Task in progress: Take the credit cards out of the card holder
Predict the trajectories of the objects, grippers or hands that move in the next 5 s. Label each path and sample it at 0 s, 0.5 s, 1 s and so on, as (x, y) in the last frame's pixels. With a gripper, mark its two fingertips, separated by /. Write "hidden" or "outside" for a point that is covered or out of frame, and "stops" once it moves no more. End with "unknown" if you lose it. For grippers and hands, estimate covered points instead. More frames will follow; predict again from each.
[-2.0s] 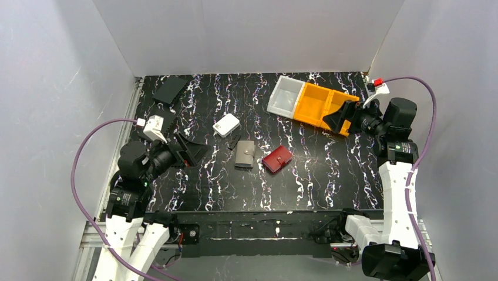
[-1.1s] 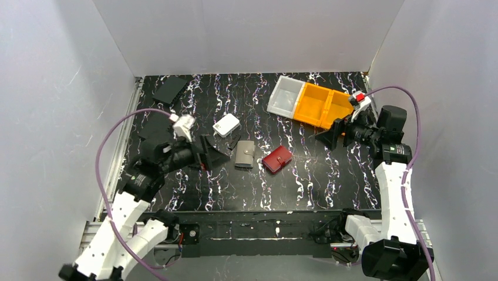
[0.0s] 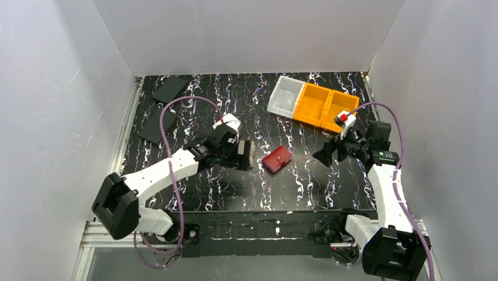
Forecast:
grey card holder: (245, 154) (245, 154) (245, 154) (245, 154) (245, 154) (243, 158) (249, 163) (257, 162) (260, 162) (262, 162) (265, 162)
left gripper: (252, 165)/(245, 171) (251, 159)/(240, 162) (250, 160)/(239, 163) (248, 160)/(240, 163) (244, 159)/(241, 163) (241, 164)/(239, 168) (247, 170)/(244, 173) (252, 170)/(250, 173) (254, 170)/(252, 174) (256, 171)/(255, 174) (259, 169)/(257, 173)
right gripper: (312, 155)/(328, 166) (314, 156)/(328, 167) (314, 156)/(328, 167) (314, 156)/(328, 167) (312, 157)/(328, 168) (297, 167)/(314, 174) (275, 167)/(290, 171) (270, 158)/(279, 163) (271, 159)/(279, 164) (272, 161)/(280, 165) (270, 160)/(274, 163)

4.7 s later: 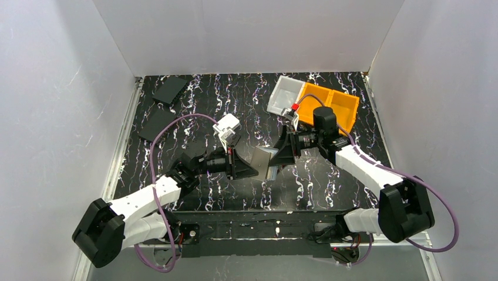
grey card holder: (264, 163) (266, 161) (270, 158) (279, 155) stops
left gripper: (258, 172)/(257, 175) (259, 167)/(257, 172) (260, 163)/(255, 171) (264, 162)/(254, 173) (271, 165)/(264, 174) (266, 161)/(263, 170) (269, 163)/(265, 172) (276, 167)/(270, 176) (283, 171)/(276, 179) (282, 168)/(276, 177) (279, 164)/(274, 174)
right gripper: (269, 162)/(275, 165) (270, 158)/(274, 161) (274, 155)/(277, 158) (282, 153)/(285, 157) stops

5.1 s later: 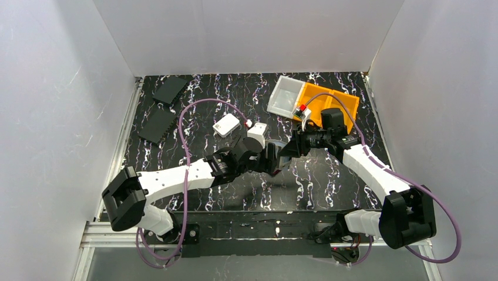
grey card holder: (278, 156) (276, 156) (274, 157) (269, 168) (261, 180) stops
orange credit card: hidden (275, 156) (273, 158) (270, 169) (263, 180) (262, 181) (262, 181) (262, 179) stops
left gripper: (279, 162)/(273, 173) (272, 159)/(269, 166) (265, 159)/(263, 164) (260, 169)/(257, 173) (251, 178)/(248, 182) (263, 175)/(256, 180) (264, 178)/(258, 183) stops
right gripper: (281, 154)/(284, 158) (281, 154)/(284, 158) (280, 155)/(283, 159) (277, 165)/(280, 168) (269, 175)/(272, 178) (269, 174)/(272, 178) (268, 174)/(272, 178) (268, 174)/(273, 177) (273, 168)/(281, 171) (271, 168)/(278, 171) (266, 173)/(271, 175)

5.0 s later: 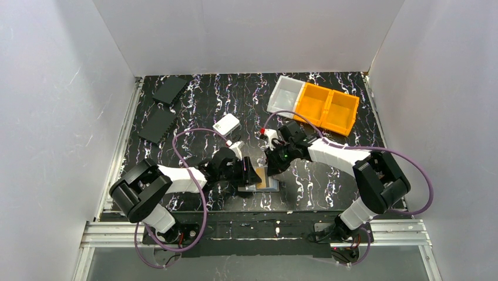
orange credit card: (261, 177) (262, 177) (262, 177) (259, 177) (256, 178) (251, 178) (247, 174) (244, 170) (248, 165) (252, 160) (255, 158)
left gripper: (261, 179)/(257, 183) (262, 179)/(258, 182) (262, 178)/(258, 182) (259, 179)/(256, 182) (254, 179)/(252, 182) (249, 179)/(247, 182) (245, 175)/(243, 178) (242, 171)/(241, 173) (245, 165)/(244, 168) (250, 161)/(248, 164) (253, 160)/(251, 163)
right gripper: (267, 173)/(272, 175) (268, 175)/(272, 176) (268, 173)/(272, 175) (266, 172)/(270, 175) (264, 173)/(268, 175) (262, 173)/(266, 175) (263, 178)/(267, 180) (263, 183)/(268, 184) (261, 172)/(266, 174) (261, 161)/(265, 165) (262, 159)/(265, 162)

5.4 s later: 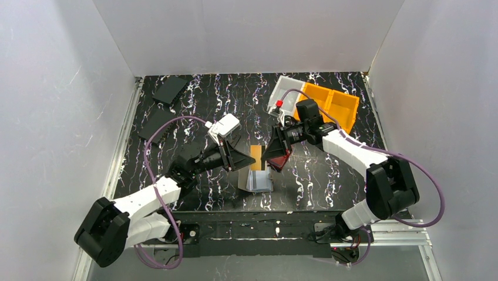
orange credit card: (258, 158) (270, 147) (283, 141) hidden hidden hidden (273, 154) (268, 164) (267, 168) (285, 147) hidden
left gripper: (255, 160)/(254, 162) (256, 152)/(251, 162) (258, 143)/(253, 160) (261, 143)/(257, 158) (264, 145)/(261, 156) (266, 148)/(264, 154) (268, 153)/(266, 156) (261, 163)/(260, 166) (260, 167)/(258, 170) (250, 160)/(240, 170) (241, 158)/(224, 172)
right gripper: (262, 158)/(265, 160) (273, 146)/(275, 149) (283, 140)/(286, 143) (279, 146)/(282, 150) (278, 150)/(285, 155) (282, 149)/(298, 158) (294, 152)/(313, 158) (282, 166)/(302, 163) (272, 168)/(282, 166) (286, 145)/(290, 146) (296, 105)/(299, 108)

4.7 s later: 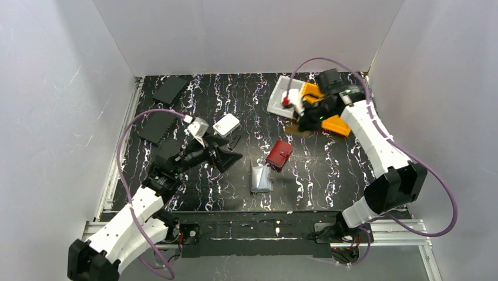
orange credit card: (298, 130) hidden (285, 90) (286, 93) (286, 95) (283, 97) (281, 99) (278, 101) stops
white and orange bin tray: (313, 105) (313, 105) (312, 105) (312, 106) (312, 106) (310, 108) (308, 111) (306, 113) stops
right gripper: (300, 128)/(303, 130) (293, 87)/(296, 89) (287, 89)/(290, 91) (288, 92)/(291, 94) (288, 94)/(291, 97) (285, 97)/(289, 99) (283, 99)/(286, 101) (280, 101)/(284, 103) stops

